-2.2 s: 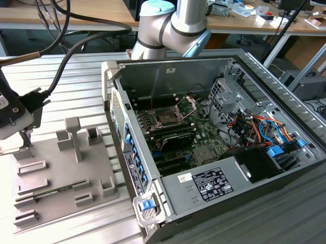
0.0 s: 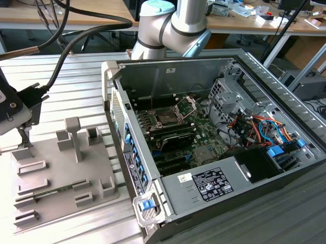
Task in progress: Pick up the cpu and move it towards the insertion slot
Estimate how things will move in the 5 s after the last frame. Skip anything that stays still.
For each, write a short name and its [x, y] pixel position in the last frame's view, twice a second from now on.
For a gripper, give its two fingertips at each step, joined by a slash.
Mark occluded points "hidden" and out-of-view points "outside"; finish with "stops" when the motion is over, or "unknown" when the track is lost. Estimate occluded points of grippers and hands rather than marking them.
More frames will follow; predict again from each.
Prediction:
silver square CPU: [8, 141] [8, 141] [7, 140] [7, 139] [7, 138] [6, 137] [6, 136] [5, 135] [4, 134] stops
black two-finger gripper: [0, 149]/[26, 142] [0, 148]/[26, 142] [0, 148]/[25, 141] [0, 147]/[25, 140] [0, 146]/[24, 139] [0, 145]/[24, 139] [0, 144]/[23, 138] [0, 143]/[23, 137] [0, 143]/[23, 136] stops

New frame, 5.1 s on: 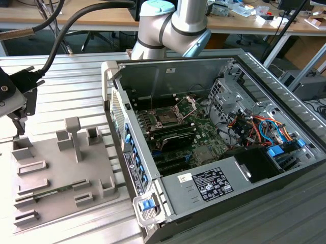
silver square CPU: [3, 132] [3, 131] [2, 130] [2, 129] [1, 128] [1, 127] [1, 125] [0, 124] [0, 123] [0, 122] [0, 120]
black two-finger gripper: [0, 140]/[21, 134] [0, 139]/[21, 133] [0, 138]/[20, 132] [0, 137]/[20, 131] [0, 136]/[19, 130] [0, 135]/[19, 129] [0, 135]/[18, 128] [0, 133]/[17, 127] [0, 132]/[17, 125] [0, 130]/[16, 124] [0, 129]/[15, 122]

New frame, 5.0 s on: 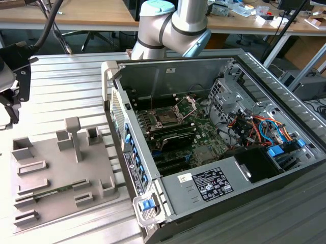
silver square CPU: [0, 120] [0, 119] [0, 117] [0, 115] [0, 113] [0, 111] [0, 110] [0, 110] [1, 109] stops
black two-finger gripper: [0, 129]/[15, 122] [0, 127]/[14, 121] [0, 126]/[13, 119] [0, 125]/[13, 118] [0, 123]/[11, 116] [0, 121]/[11, 114] [0, 120]/[10, 113] [0, 119]/[11, 112] [0, 118]/[16, 112] [0, 118]/[20, 111] [0, 118]/[23, 111]

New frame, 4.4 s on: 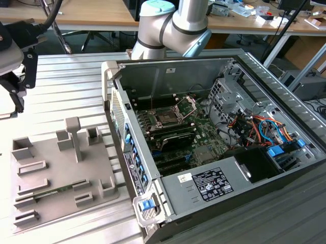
silver square CPU: [1, 108] [3, 108] [4, 107] [6, 107] [8, 107] [11, 107] [14, 106] [17, 106] [20, 105] [24, 105] [27, 104]
black two-finger gripper: [0, 118]/[20, 111] [0, 118]/[22, 111] [0, 117]/[25, 111] [0, 117]/[27, 110] [0, 116]/[29, 110] [0, 116]/[32, 110] [0, 116]/[35, 109] [1, 115]/[38, 109] [2, 114]/[42, 108] [4, 114]/[45, 108] [7, 113]/[48, 107]

